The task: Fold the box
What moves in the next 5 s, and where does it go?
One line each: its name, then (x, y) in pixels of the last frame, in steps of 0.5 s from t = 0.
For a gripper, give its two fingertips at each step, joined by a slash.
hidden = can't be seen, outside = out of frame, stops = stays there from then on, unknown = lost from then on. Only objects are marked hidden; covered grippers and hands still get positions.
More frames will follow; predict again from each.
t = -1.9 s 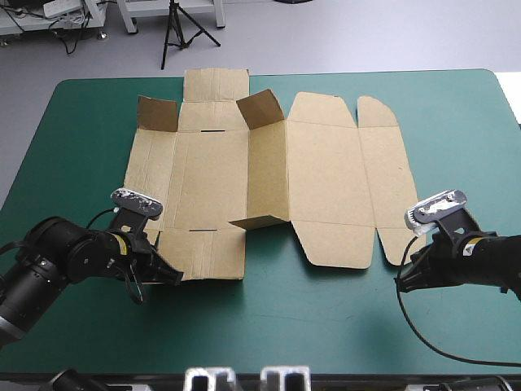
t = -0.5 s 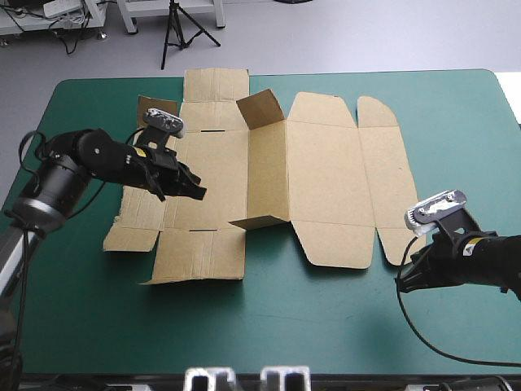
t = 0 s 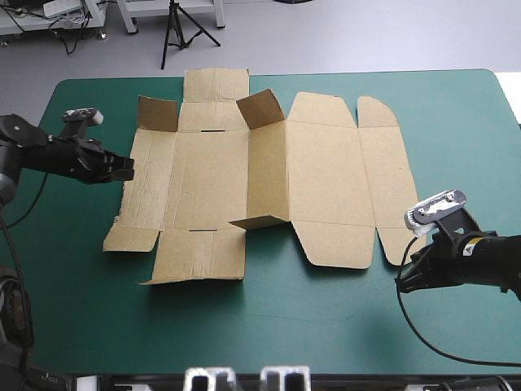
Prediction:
brown cardboard box: (265, 179) (265, 179) (265, 179) (265, 179) (273, 178) (278, 178) (326, 162) (299, 200) (282, 221) (269, 238) (263, 232)
left gripper: (131, 165)/(130, 174) (80, 165)/(81, 178) (107, 177)/(102, 193) (135, 189)/(123, 208) (162, 200)/(149, 212) (173, 202)/(167, 207) (196, 133)/(192, 137) (222, 114)/(220, 111) (227, 129)/(225, 125) (227, 150)/(225, 146) (225, 147)/(223, 143)
right gripper: (412, 259)/(414, 255) (411, 259)/(414, 255) (410, 259)/(413, 255) (410, 259)/(412, 255) (408, 260)/(410, 255) (406, 260)/(408, 256) (407, 245)/(409, 241) (435, 209)/(437, 205) (438, 166)/(440, 162) (436, 121)/(438, 117) (381, 104)/(383, 101)

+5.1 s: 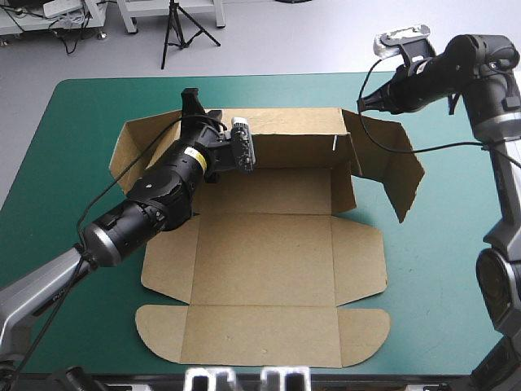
brown cardboard box: (263, 231) (261, 230) (256, 230) (256, 230) (256, 230) (260, 235) (264, 241) (272, 244) (288, 245) (320, 224) (338, 225)
left gripper: (225, 147)/(223, 143) (226, 150)/(225, 146) (226, 149)/(224, 145) (227, 151)/(226, 147) (229, 152)/(227, 148) (229, 159)/(228, 155) (230, 166)/(229, 162) (234, 175)/(230, 157) (242, 189)/(231, 141) (237, 183)/(217, 130) (208, 180)/(167, 147)
right gripper: (374, 103)/(375, 99) (355, 113)/(357, 110) (348, 140)/(349, 135) (345, 154)/(346, 150) (336, 179)/(336, 175) (325, 185)/(326, 182) (314, 192)/(315, 189) (317, 187)/(319, 183) (332, 171)/(336, 167) (365, 151)/(370, 146) (384, 157)/(390, 152)

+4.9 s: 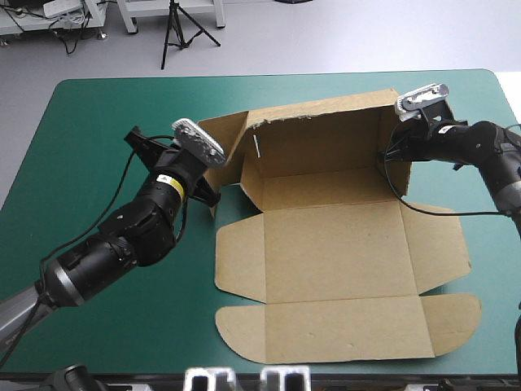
brown cardboard box: (335, 224) (353, 232) (351, 241) (347, 241) (343, 240) (335, 231) (335, 231) (335, 230) (350, 196) (362, 164) (350, 161)
left gripper: (213, 181)/(174, 147) (166, 170)/(111, 152) (151, 166)/(96, 155) (155, 167)/(101, 156) (156, 168)/(104, 156) (156, 168)/(104, 156) (157, 169)/(106, 157) (156, 168)/(106, 157) (128, 153)/(90, 149) (118, 142)/(111, 142) (166, 145)/(165, 149)
right gripper: (383, 158)/(388, 153) (394, 149)/(400, 146) (392, 153)/(399, 151) (384, 153)/(393, 151) (386, 138)/(399, 139) (394, 122)/(411, 125) (376, 151)/(397, 149) (371, 162)/(380, 160) (400, 121)/(408, 120) (430, 92)/(437, 92) (427, 86)/(433, 87)

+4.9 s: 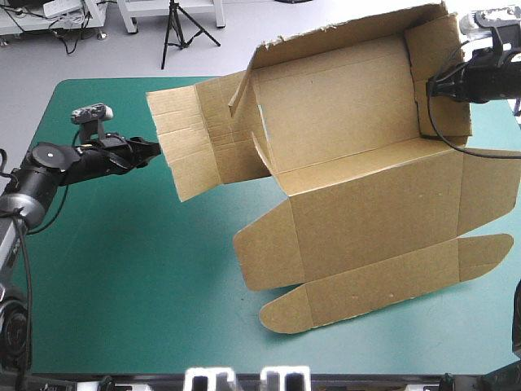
brown cardboard box: (352, 161) (343, 160) (345, 167) (349, 179) (343, 184) (333, 185) (321, 185) (308, 186) (306, 207) (305, 232) (304, 251)
left gripper: (162, 147)/(160, 151) (186, 139)/(185, 143) (206, 138)/(206, 142) (223, 142)/(223, 147) (233, 144)/(233, 149) (233, 141)/(232, 147) (224, 135)/(221, 140) (215, 128)/(210, 134) (222, 144)/(216, 148) (231, 163)/(224, 165) (239, 178)/(230, 178)
right gripper: (428, 87)/(435, 87) (420, 83)/(427, 84) (412, 88)/(419, 89) (394, 97)/(400, 98) (376, 100)/(382, 101) (364, 100)/(371, 102) (354, 99)/(361, 101) (343, 98)/(351, 100) (349, 124)/(356, 125) (356, 155)/(364, 155) (362, 178)/(370, 178)

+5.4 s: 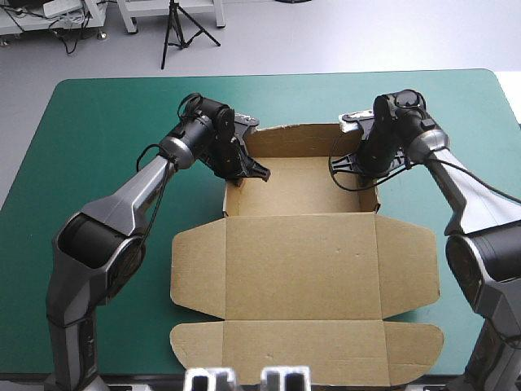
brown cardboard box: (304, 251) (299, 248) (298, 244) (298, 244) (298, 244) (301, 244) (365, 214) (413, 197) (436, 196) (453, 195) (453, 195)
left gripper: (239, 178)/(230, 178) (237, 169)/(219, 165) (195, 150)/(171, 141) (152, 180)/(127, 168) (144, 241)/(125, 229) (144, 244)/(131, 234) (142, 241)/(134, 234) (142, 239)/(135, 234) stops
right gripper: (362, 178)/(370, 178) (347, 181)/(376, 173) (352, 155)/(380, 156) (358, 139)/(381, 144) (353, 160)/(380, 155) (355, 173)/(372, 171) (411, 136)/(418, 134) (460, 114)/(467, 113) (492, 113)/(497, 114) (511, 93)/(519, 96) (461, 68)/(480, 71)

